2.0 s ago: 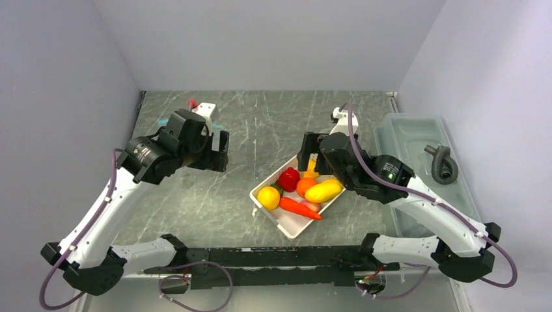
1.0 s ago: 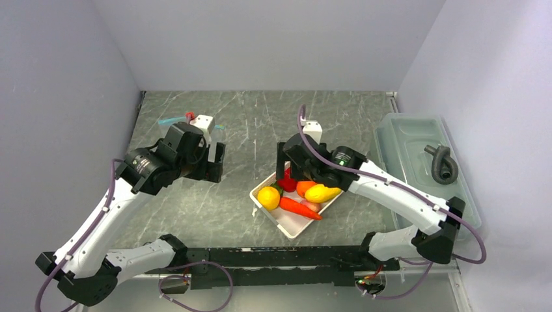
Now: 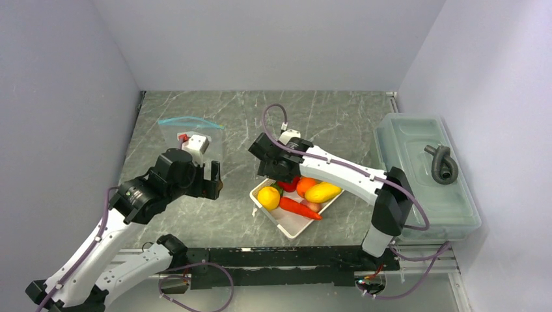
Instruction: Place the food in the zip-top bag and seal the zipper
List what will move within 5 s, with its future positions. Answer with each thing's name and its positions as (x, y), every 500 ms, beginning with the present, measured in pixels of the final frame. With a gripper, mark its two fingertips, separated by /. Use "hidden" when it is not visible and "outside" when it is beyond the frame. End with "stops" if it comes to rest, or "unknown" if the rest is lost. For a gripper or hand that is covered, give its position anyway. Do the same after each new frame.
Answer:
white plastic basket: (298, 194) (298, 194) (298, 194) (300, 186) (303, 178) (304, 164) stops
round yellow lemon: (268, 198) (268, 198) (268, 198) (277, 197) (280, 195) (289, 187) (295, 187) stops
orange carrot: (299, 209) (299, 209) (299, 209) (307, 204) (311, 198) (315, 182) (320, 179) stops
red bell pepper: (289, 179) (289, 179) (289, 179) (287, 174) (287, 172) (286, 166) stops
robot's left gripper: (195, 178)/(222, 184) (194, 178)/(220, 185) (193, 179)/(219, 185) (193, 179)/(219, 185) (194, 179)/(220, 185) (192, 178)/(219, 184) (193, 178)/(220, 183) (193, 178)/(220, 182) (186, 161)/(215, 161) (169, 146)/(196, 142) (174, 148)/(200, 143)
robot's right gripper: (266, 173)/(282, 178) (266, 173)/(277, 178) (269, 173)/(276, 177) (274, 176)/(274, 176) (274, 175)/(275, 175) (276, 170)/(276, 170) (280, 173)/(280, 173) (277, 171)/(285, 168) (270, 162)/(293, 156) (274, 163)/(299, 158) (277, 166)/(302, 161)

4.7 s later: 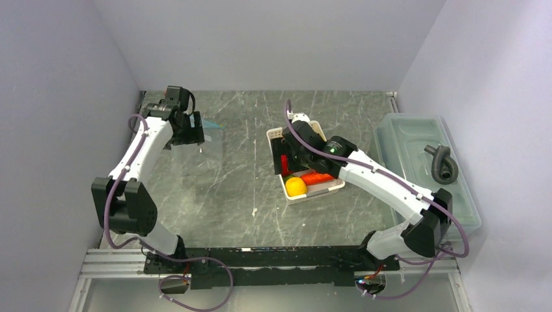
clear zip-top bag with blue zipper: (193, 145) (193, 145) (193, 145) (193, 145) (193, 145) (193, 145) (192, 145) (197, 143) (207, 139) (218, 141) (229, 143)
robot's left gripper: (171, 148)/(197, 144) (175, 148)/(201, 143) (171, 137)/(197, 140) (172, 138)/(195, 148) (176, 142)/(196, 151) (184, 150)/(190, 153) (186, 153)/(186, 153) (189, 149)/(189, 149) (194, 153)/(194, 153) (204, 160)/(204, 160) (211, 162)/(211, 162)
robot's right gripper: (276, 166)/(301, 161) (276, 167)/(301, 162) (273, 170)/(298, 165) (276, 175)/(301, 169) (275, 177)/(299, 171) (275, 177)/(299, 171) (275, 177)/(299, 171) (273, 173)/(297, 167) (270, 164)/(294, 160) (260, 153)/(283, 153) (253, 140)/(275, 144)

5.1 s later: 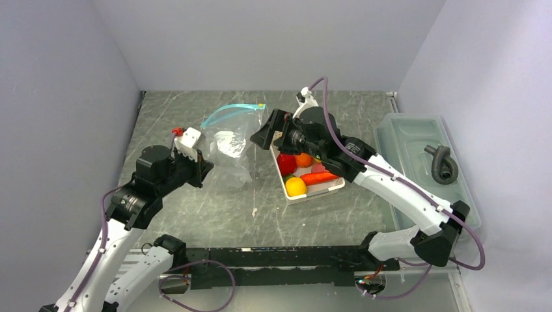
clear zip-top bag with blue zipper: (231, 144) (233, 146) (235, 146) (246, 146) (258, 147) (269, 149) (277, 165) (279, 187) (272, 207) (266, 215) (262, 212)
robot's left gripper: (213, 164)/(213, 164) (218, 164)/(218, 164) (221, 165)/(221, 165) (217, 162)/(224, 167) (213, 159)/(231, 168) (217, 161)/(235, 175) (215, 156)/(233, 174) (219, 159)/(234, 179) (228, 172)/(236, 193) (232, 182)/(236, 201) (233, 184)/(237, 200)
robot's right gripper: (252, 137)/(274, 141) (242, 127)/(260, 132) (249, 129)/(249, 129) (253, 129)/(253, 129) (263, 134)/(264, 134) (278, 138)/(278, 138) (287, 152)/(287, 152) (291, 182)/(291, 182) (292, 205)/(292, 205) (288, 206)/(288, 206) (284, 200)/(284, 200)

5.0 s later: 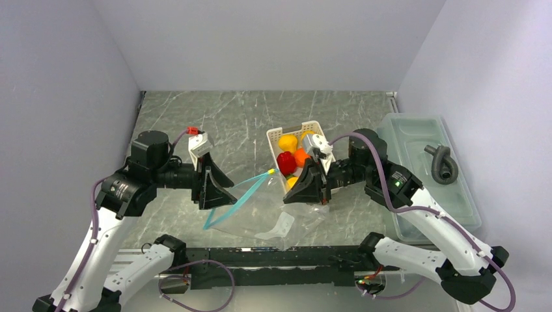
clear zip-top bag with blue zipper: (262, 211) (259, 210) (253, 201) (240, 177) (224, 161) (214, 154) (217, 160) (216, 164) (214, 167) (213, 168) (208, 166)
robot's left gripper: (233, 184)/(237, 200) (236, 189)/(237, 193) (234, 187)/(234, 187) (220, 169)/(220, 169) (204, 155)/(204, 155) (198, 151)/(198, 151) (205, 159)/(205, 159) (200, 159)/(200, 159) (183, 163)/(183, 163) (177, 157)/(177, 157) (177, 155)/(177, 155)
robot's right gripper: (283, 200)/(283, 199) (280, 197)/(280, 197) (281, 194)/(282, 180) (280, 173)/(291, 160) (271, 160)/(284, 154) (239, 150)/(256, 146) (218, 152)/(236, 147) (230, 156)/(232, 156) (246, 161)/(246, 161) (245, 161)/(245, 161) (236, 165)/(248, 162)

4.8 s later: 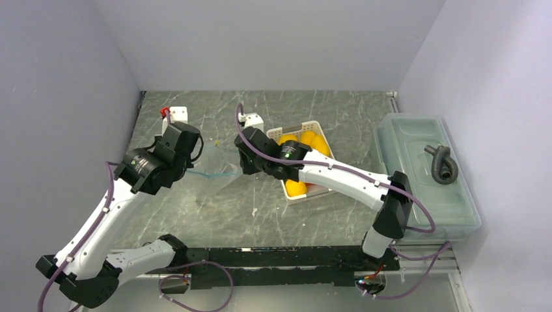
clear zip-top bag with blue zipper: (212, 166) (200, 164) (198, 164) (198, 164) (198, 165) (202, 164) (204, 164) stops
round yellow lemon: (296, 187) (296, 187) (296, 187) (296, 187) (296, 187) (296, 187) (297, 187) (297, 187) (303, 184) (303, 178) (277, 168)
robot's left gripper: (178, 155)/(178, 155) (176, 156)/(176, 156) (177, 156)/(177, 156) (177, 157)/(177, 157) (178, 159)/(178, 159) (183, 156)/(183, 156) (183, 157)/(183, 157) (184, 158)/(184, 158) (185, 158)/(185, 158) (186, 159)/(186, 159) (190, 160)/(190, 160)
robot's right gripper: (242, 163)/(245, 162) (231, 165)/(250, 159) (266, 141)/(288, 137) (294, 162)/(315, 159) (295, 173)/(313, 170) (289, 179)/(306, 176) (287, 184)/(305, 181) (289, 184)/(303, 182) (298, 183)/(310, 182) (300, 171)/(313, 169) (274, 160)/(288, 157)

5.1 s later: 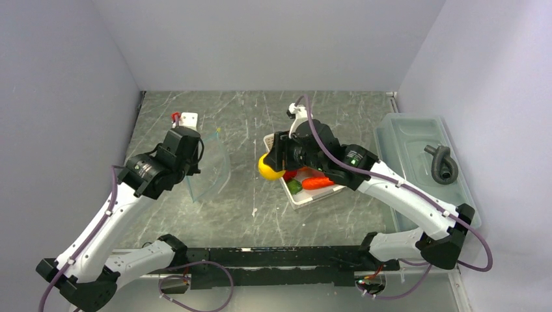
round yellow lemon: (272, 167) (241, 161) (224, 161) (222, 168) (221, 174) (209, 177) (214, 185) (211, 187) stops
robot's right gripper: (267, 159)/(280, 156) (234, 152)/(246, 148) (212, 151)/(224, 147) (210, 157)/(223, 154) (214, 168)/(226, 163) (208, 178)/(226, 170) (216, 170)/(235, 163) (249, 159)/(271, 152) (287, 149)/(311, 145) (309, 156)/(329, 155) (312, 164)/(331, 163)

